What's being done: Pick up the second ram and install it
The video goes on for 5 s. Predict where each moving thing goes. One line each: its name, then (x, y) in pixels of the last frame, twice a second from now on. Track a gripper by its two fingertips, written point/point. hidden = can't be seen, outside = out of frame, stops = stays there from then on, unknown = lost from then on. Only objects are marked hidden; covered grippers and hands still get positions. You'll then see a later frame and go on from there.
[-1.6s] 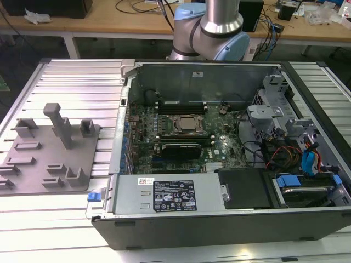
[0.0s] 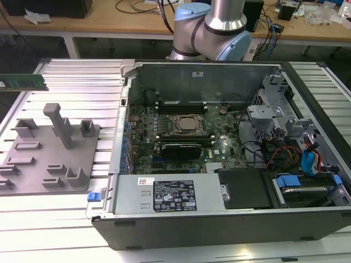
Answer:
green RAM stick: (0, 82) (17, 82) (34, 82) (51, 82) (68, 82) (84, 82) (107, 83) (130, 83) (153, 84) (168, 85) (180, 85)
gripper: outside (4, 85)/(4, 85) (23, 85)/(23, 85) (42, 85)/(42, 85) (59, 85)/(59, 85) (75, 85)/(75, 85) (99, 85)/(99, 85) (119, 85)/(119, 85) (142, 85)/(142, 85) (161, 86)/(161, 86) (173, 85)/(173, 85)

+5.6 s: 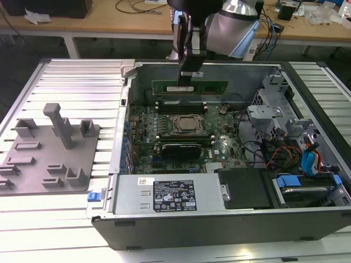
green RAM stick: (190, 88) (193, 91) (194, 95) (194, 98) (192, 97) (189, 97) (188, 102) (186, 106) stops
gripper: (181, 88)/(181, 88) (186, 92)/(186, 92) (188, 97)/(188, 97) (188, 99)/(188, 99) (186, 98)/(186, 98) (183, 99)/(183, 99) (181, 102)/(181, 102) (180, 108)/(180, 108) stops

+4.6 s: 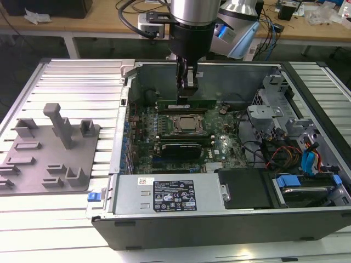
green RAM stick: (186, 106) (186, 108) (186, 111) (185, 116) (185, 119) (185, 121) (185, 124) (185, 127) (185, 130) (185, 133) (186, 133)
gripper: (180, 108)/(180, 108) (180, 108)/(180, 108) (179, 113)/(179, 113) (179, 120)/(179, 120) (178, 123)/(178, 123) (178, 125)/(178, 125) (178, 128)/(178, 128) (180, 130)/(180, 130) (180, 133)/(180, 133) stops

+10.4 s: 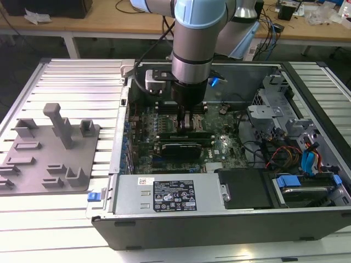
gripper: (180, 138)/(180, 140) (180, 131)/(181, 133) (181, 129)/(181, 131) (181, 130)/(181, 130) (185, 130)/(185, 130) (188, 130)/(188, 130) (188, 130)/(188, 130) (189, 130)/(189, 130) (200, 130)/(200, 130) (206, 130)/(206, 130) (206, 132)/(206, 132)

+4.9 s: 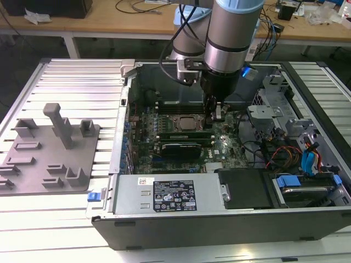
gripper: (206, 132)/(206, 132) (206, 133)/(206, 133) (208, 134)/(208, 134) (207, 134)/(207, 134) (207, 135)/(207, 135) (207, 135)/(207, 135) (207, 137)/(207, 137) (206, 137)/(206, 137) (208, 131)/(208, 131) (202, 131)/(202, 131) (192, 131)/(192, 131)

